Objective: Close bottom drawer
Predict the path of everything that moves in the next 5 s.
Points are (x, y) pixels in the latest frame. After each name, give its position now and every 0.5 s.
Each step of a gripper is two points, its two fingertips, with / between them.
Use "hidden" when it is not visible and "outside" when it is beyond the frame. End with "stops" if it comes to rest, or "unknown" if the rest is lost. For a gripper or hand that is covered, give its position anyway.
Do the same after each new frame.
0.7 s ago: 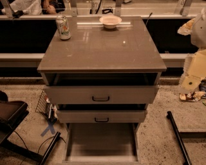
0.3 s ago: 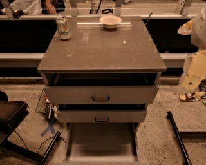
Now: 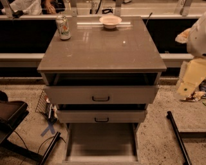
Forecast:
white robot gripper with yellow fingers: (176, 39)/(179, 97) (173, 67)/(173, 120) (169, 87)/(167, 137) (165, 105)/(161, 150) (163, 111)/(157, 155) (160, 120)/(154, 161) (164, 135)/(157, 164) (168, 135)/(161, 164) (169, 137)/(162, 164) (167, 139)/(162, 164) (167, 141)/(162, 164)

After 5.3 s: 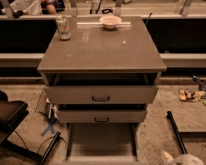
grey drawer with black handle: (101, 145) (101, 145) (101, 145) (101, 145) (101, 145) (101, 142) (102, 138) (102, 136) (102, 133) (102, 131) (102, 126)
white robot gripper with yellow fingers: (163, 152)/(159, 164) outside outside outside outside (125, 162)/(125, 164) (119, 157)/(120, 163) (117, 154)/(118, 160) (116, 152)/(117, 158) (114, 143)/(115, 148) (113, 135)/(114, 140)

